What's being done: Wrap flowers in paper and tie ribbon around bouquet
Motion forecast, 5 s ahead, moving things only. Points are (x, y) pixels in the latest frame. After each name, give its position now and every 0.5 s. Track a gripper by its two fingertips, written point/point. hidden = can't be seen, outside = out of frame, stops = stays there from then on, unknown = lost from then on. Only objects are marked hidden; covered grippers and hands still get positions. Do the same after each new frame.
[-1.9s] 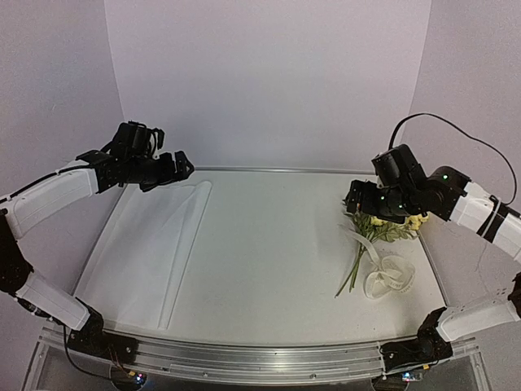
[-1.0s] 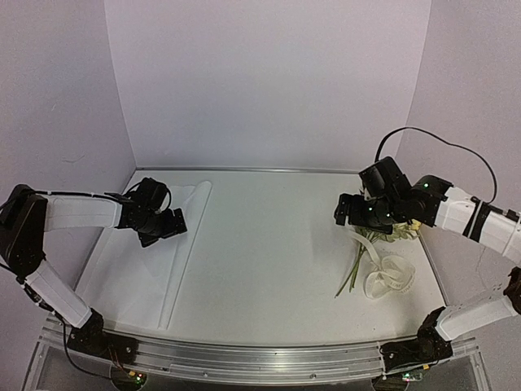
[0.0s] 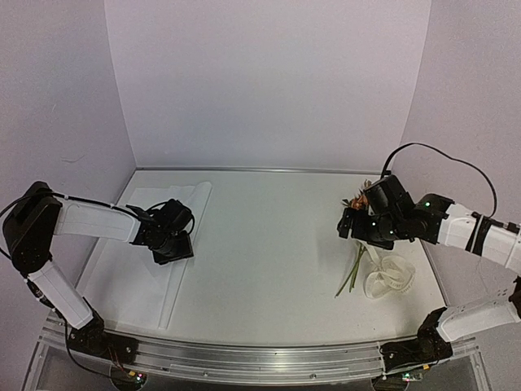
white wrapping paper: (144, 258) (148, 258) (185, 253) (203, 253) (207, 253) (209, 252) (213, 251) (216, 249) stops
robot's left gripper: (173, 256)/(189, 252) (182, 257)/(188, 256) (219, 242)/(222, 241) (241, 245)/(258, 241) (165, 229)/(188, 216) (139, 256)/(163, 241) (147, 261)/(169, 247) (157, 263)/(177, 253) (172, 257)/(184, 250) (170, 253)/(181, 246) (160, 265)/(176, 256)
robot's right gripper: (338, 227)/(369, 236) (340, 230)/(370, 239) (340, 229)/(371, 238) (326, 241)/(357, 247) (257, 265)/(292, 266) (231, 279)/(265, 279) (246, 282)/(260, 282) (258, 277)/(274, 277) (253, 275)/(272, 276) (250, 275)/(278, 275) (247, 292)/(278, 296)

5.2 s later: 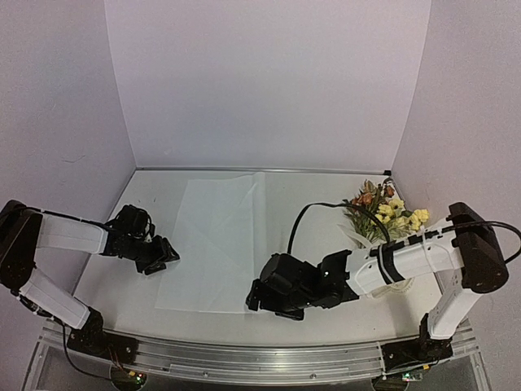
robot's left gripper: (165, 266)/(179, 258) (174, 278)/(186, 269) (172, 278)/(184, 269) (172, 278)/(184, 270) (172, 278)/(185, 270) (173, 277)/(185, 269) (173, 277)/(185, 269) (173, 277)/(185, 269) (174, 277)/(186, 268) (173, 277)/(186, 268) (164, 276)/(181, 262)
robot's right gripper: (247, 301)/(277, 309) (256, 301)/(281, 314) (263, 294)/(285, 308) (263, 300)/(285, 316) (257, 294)/(277, 309) (259, 295)/(279, 308) (259, 292)/(278, 305) (264, 294)/(283, 307) (264, 291)/(280, 303) (268, 292)/(272, 295) (264, 281)/(264, 281)

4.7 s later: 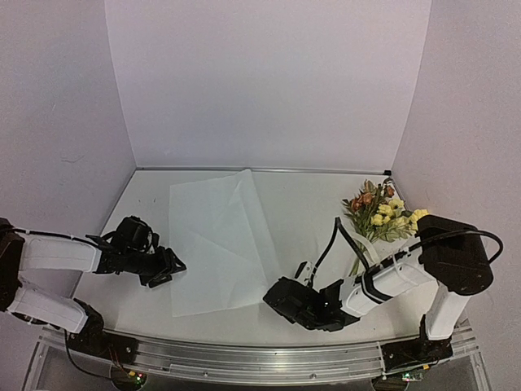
white wrapping paper: (219, 247) (214, 243) (209, 240) (207, 238) (205, 235) (205, 233) (204, 231) (206, 234) (209, 238) stops
robot's left gripper: (171, 277)/(184, 267) (162, 288)/(178, 270) (157, 298)/(172, 272) (152, 305)/(162, 273) (157, 306)/(164, 272) (161, 298)/(163, 265) (155, 283)/(156, 264) (148, 254)/(150, 247) (177, 207)/(178, 205) (159, 237)/(171, 229) (140, 259)/(156, 245)
robot's right gripper: (270, 291)/(270, 291) (258, 277)/(258, 277) (246, 272)/(246, 272) (239, 262)/(239, 262) (238, 262)/(238, 262) (237, 260)/(237, 260) (236, 264)/(236, 264) (233, 265)/(235, 276) (254, 256)/(273, 274) (240, 283)/(271, 290) (232, 281)/(258, 291)

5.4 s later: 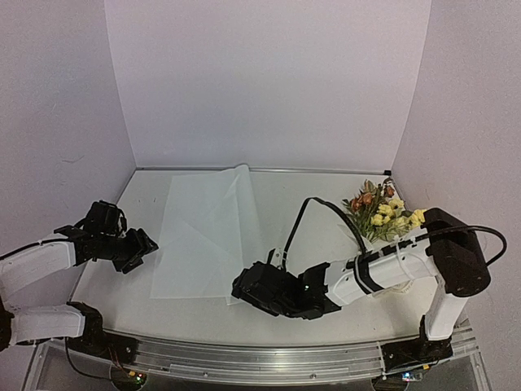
white wrapping paper: (210, 238) (210, 238) (209, 236) (208, 229) (209, 226) (208, 225) (204, 224) (205, 219) (208, 211) (210, 213) (205, 251)
robot's left gripper: (142, 261)/(157, 247) (142, 264)/(157, 251) (145, 272)/(160, 259) (150, 285)/(163, 262) (156, 296)/(158, 262) (159, 291)/(157, 257) (155, 280)/(154, 258) (145, 250)/(145, 250) (155, 143)/(155, 143) (273, 163)/(273, 163) (297, 243)/(297, 243)
robot's right gripper: (235, 283)/(259, 295) (238, 283)/(259, 293) (244, 277)/(253, 282) (245, 251)/(245, 251) (236, 242)/(236, 242) (232, 236)/(232, 236) (227, 239)/(227, 239) (231, 243)/(235, 252) (266, 234)/(286, 256) (319, 218)/(341, 240) (344, 229)/(371, 248)

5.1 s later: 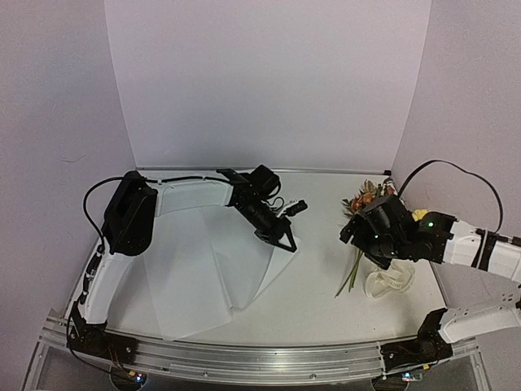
white wrapping paper: (204, 259) (204, 261) (209, 265) (210, 265) (211, 266) (216, 267) (231, 258) (241, 243) (241, 241) (240, 246) (238, 250)
robot's left gripper: (296, 251)/(296, 251) (290, 284)/(290, 284) (287, 304)/(287, 304) (293, 298)/(293, 298) (275, 292)/(285, 302) (218, 260)/(228, 259) (216, 260)/(223, 259) (225, 239)/(232, 238) (225, 239)/(232, 238) (226, 233)/(236, 233) (254, 266)/(264, 268)
robot's right gripper: (342, 232)/(369, 251) (326, 249)/(355, 264) (314, 272)/(332, 293) (298, 277)/(309, 299) (295, 295)/(295, 295) (298, 296)/(298, 296) (305, 291)/(305, 291) (280, 291)/(280, 291) (275, 274)/(290, 293) (328, 244)/(351, 262) (348, 247)/(369, 259)

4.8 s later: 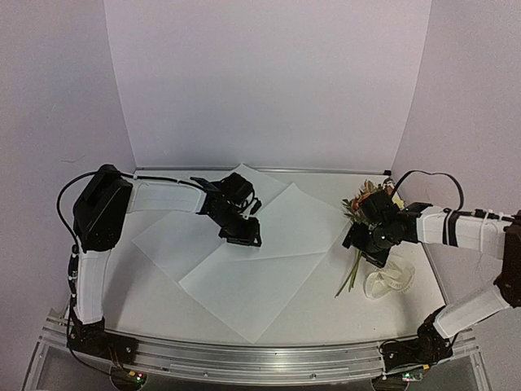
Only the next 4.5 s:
yellow and orange flower bunch: (379, 220) (379, 220) (379, 220) (378, 220) (376, 217) (364, 194) (340, 158) (265, 159) (266, 174) (267, 189)
robot's left gripper: (250, 244)/(260, 246) (246, 273)/(256, 275) (237, 285)/(246, 287) (240, 279)/(249, 281) (238, 272)/(247, 275) (237, 272)/(247, 275) (234, 259)/(245, 261) (203, 246)/(213, 244) (198, 250)/(207, 247) (201, 251)/(209, 249)
robot's right gripper: (345, 245)/(367, 258) (349, 249)/(370, 259) (348, 255)/(366, 262) (350, 249)/(362, 254) (353, 252)/(357, 253) (360, 214)/(361, 215) (334, 189)/(335, 190) (261, 190)/(262, 191) (241, 215)/(243, 216) (254, 228)/(256, 229)

